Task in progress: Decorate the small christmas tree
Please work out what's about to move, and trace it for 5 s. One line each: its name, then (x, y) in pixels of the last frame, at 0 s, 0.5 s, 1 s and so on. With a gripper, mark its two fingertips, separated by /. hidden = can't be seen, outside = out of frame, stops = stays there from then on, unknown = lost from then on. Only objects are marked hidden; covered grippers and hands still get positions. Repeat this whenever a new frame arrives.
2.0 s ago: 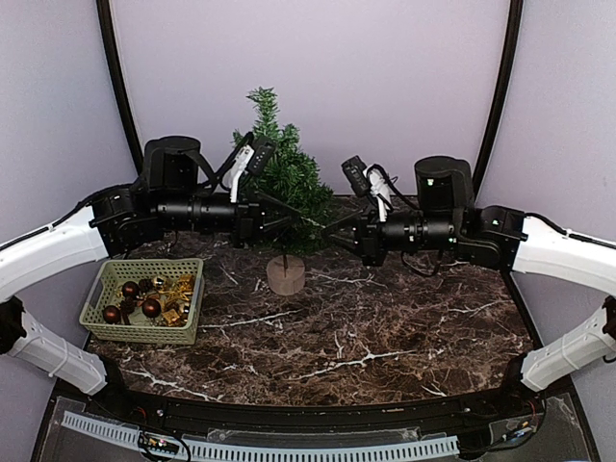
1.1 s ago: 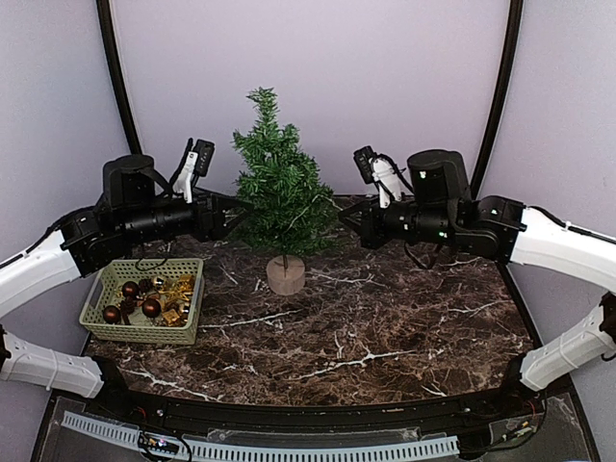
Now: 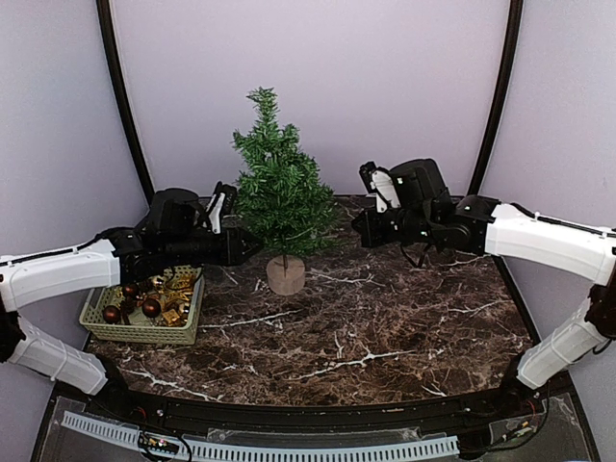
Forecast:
thin wire string lights: (302, 231) (301, 229) (297, 223) (295, 223) (295, 222) (295, 222) (292, 222) (287, 222) (283, 219) stops
robot's left gripper: (253, 244)/(262, 244) (249, 234)/(250, 234) (240, 225)/(240, 225) (224, 212)/(243, 212) (240, 233)/(263, 233) (258, 247)/(266, 246) (257, 236)/(258, 236) (232, 229)/(232, 229) stops
robot's right gripper: (354, 223)/(355, 223) (351, 214)/(352, 214) (338, 209)/(338, 209) (330, 215)/(331, 215) (327, 215)/(328, 215) (328, 218)/(328, 217) (330, 220)/(330, 220) (323, 224)/(323, 223) (318, 223)/(318, 223) (322, 194)/(322, 194) (329, 194)/(330, 193)

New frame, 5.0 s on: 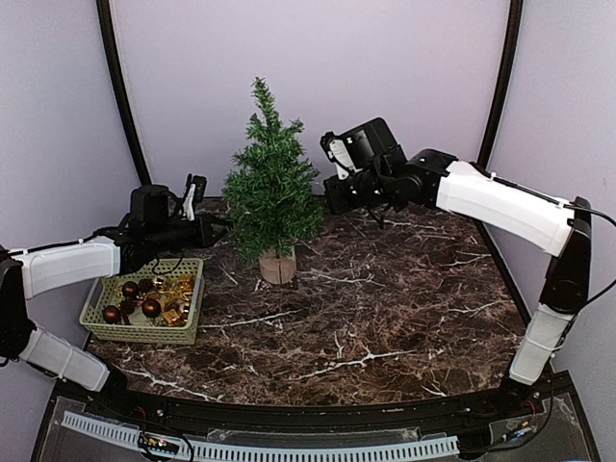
thin wire string lights: (280, 218) (282, 218) (287, 221) (291, 225) (292, 226) (292, 226) (296, 224) (298, 218) (294, 214) (294, 213) (295, 209)
robot's left gripper: (230, 226)/(231, 226) (238, 213)/(239, 213) (210, 205)/(228, 204) (207, 240)/(228, 236) (232, 253)/(251, 246) (240, 259)/(256, 252) (242, 242)/(244, 242) (230, 224)/(231, 223) (219, 208)/(230, 206) (205, 206)/(226, 204) (236, 235)/(259, 231)
robot's right gripper: (329, 194)/(329, 194) (321, 207)/(322, 207) (324, 232)/(349, 223) (357, 269)/(385, 264) (358, 268)/(377, 266) (353, 271)/(368, 268) (367, 258)/(367, 258) (374, 253)/(374, 253) (362, 234)/(362, 234) (362, 237)/(363, 237) (367, 226)/(368, 226)

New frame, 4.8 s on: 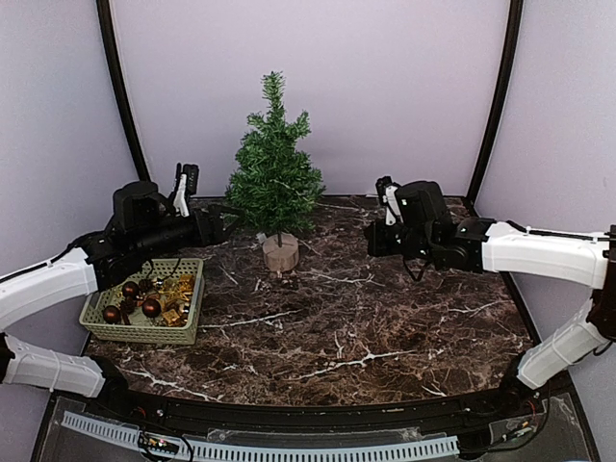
thin wire string lights: (295, 211) (295, 207) (295, 207) (291, 211) (287, 214) (284, 214) (283, 210) (283, 209) (283, 208) (281, 206) (278, 205)
robot's left gripper: (221, 218)/(243, 215) (246, 237)/(266, 233) (253, 224)/(257, 223) (230, 221)/(231, 221) (219, 223)/(219, 223) (217, 223)/(218, 223) (222, 219)/(223, 219) (202, 207)/(222, 208) (222, 233)/(247, 231) (252, 247)/(264, 245) (240, 239)/(240, 239)
robot's right gripper: (366, 232)/(366, 232) (369, 225)/(369, 225) (369, 224)/(369, 224) (361, 232)/(361, 231) (356, 227)/(357, 227) (346, 192)/(346, 192) (335, 179)/(336, 179) (332, 191)/(333, 191) (338, 196)/(339, 196) (343, 193)/(344, 193) (344, 202)/(345, 202)

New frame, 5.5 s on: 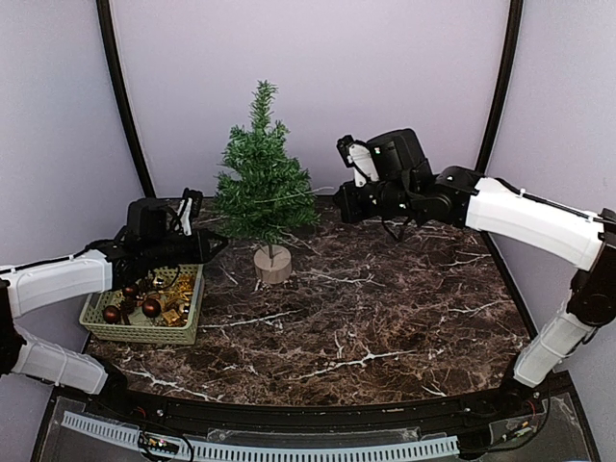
thin wire string lights: (275, 203) (272, 205) (272, 203) (272, 204) (272, 204) (272, 204) (274, 206) (276, 211) (276, 211) (278, 211) (289, 210)
robot's left gripper: (226, 241)/(226, 241) (224, 247)/(224, 247) (225, 238)/(226, 238) (205, 223)/(226, 222) (230, 261)/(249, 267) (269, 273)/(290, 287) (287, 279)/(287, 280) (301, 294)/(301, 295) (317, 302)/(317, 302) (312, 300)/(316, 302) (233, 261)/(260, 258)
robot's right gripper: (336, 199)/(336, 199) (331, 210)/(332, 210) (319, 221)/(319, 221) (316, 231)/(316, 231) (315, 220)/(316, 220) (315, 219)/(315, 219) (311, 218)/(321, 217) (340, 222)/(366, 219) (305, 278)/(320, 273) (303, 277)/(304, 277) (349, 248)/(349, 248)

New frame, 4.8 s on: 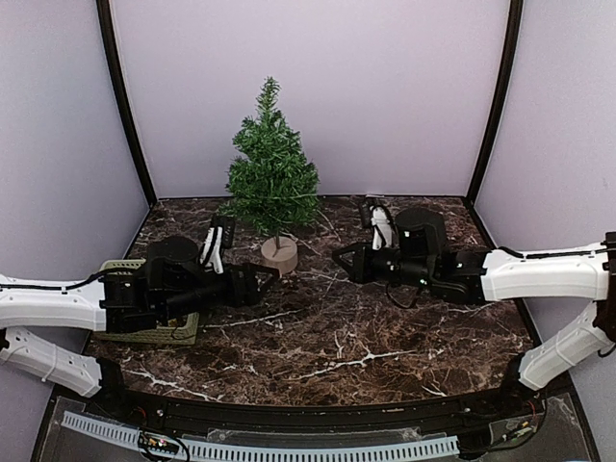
small green christmas tree: (271, 181) (271, 181) (268, 185) (260, 193) stops
thin wire string lights: (288, 211) (290, 208) (292, 207) (293, 207) (296, 202) (292, 201) (288, 200) (288, 200) (287, 201) (283, 201) (279, 199)
robot's left gripper: (255, 271)/(278, 272) (236, 237)/(268, 232) (254, 232)/(254, 232) (229, 233)/(230, 233) (225, 234)/(226, 234) (226, 226)/(227, 226) (205, 204)/(224, 206) (204, 233)/(225, 231) (232, 246)/(238, 244) (218, 232)/(218, 232) (217, 224)/(218, 224)
robot's right gripper: (334, 255)/(334, 255) (357, 246)/(357, 246) (365, 245)/(365, 245) (391, 208)/(392, 208) (399, 194)/(400, 194) (372, 196)/(373, 196) (364, 192)/(364, 192) (362, 191)/(362, 191) (364, 191)/(364, 191) (368, 191)/(368, 191) (356, 170)/(357, 170)

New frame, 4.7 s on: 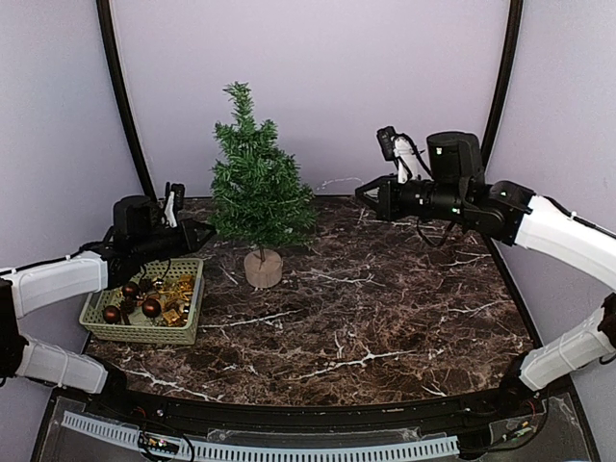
thin wire string lights: (280, 201) (279, 197) (278, 193) (277, 192) (281, 191) (287, 190) (288, 188) (292, 188) (296, 189) (281, 191) (277, 193)
robot's left gripper: (215, 230)/(215, 230) (219, 223)/(219, 223) (208, 224)/(217, 223) (194, 192)/(213, 197) (288, 180)/(311, 204) (295, 167)/(317, 188) (314, 162)/(321, 170) (320, 175)/(320, 176) (304, 169)/(304, 170) stops
robot's right gripper: (358, 192)/(359, 192) (346, 173)/(347, 173) (327, 182)/(328, 182) (325, 182)/(325, 182) (337, 172)/(338, 172) (349, 170)/(349, 170) (355, 165)/(355, 165) (356, 165)/(356, 165) (382, 174)/(382, 174) (370, 192)/(393, 192) (340, 267)/(365, 262)

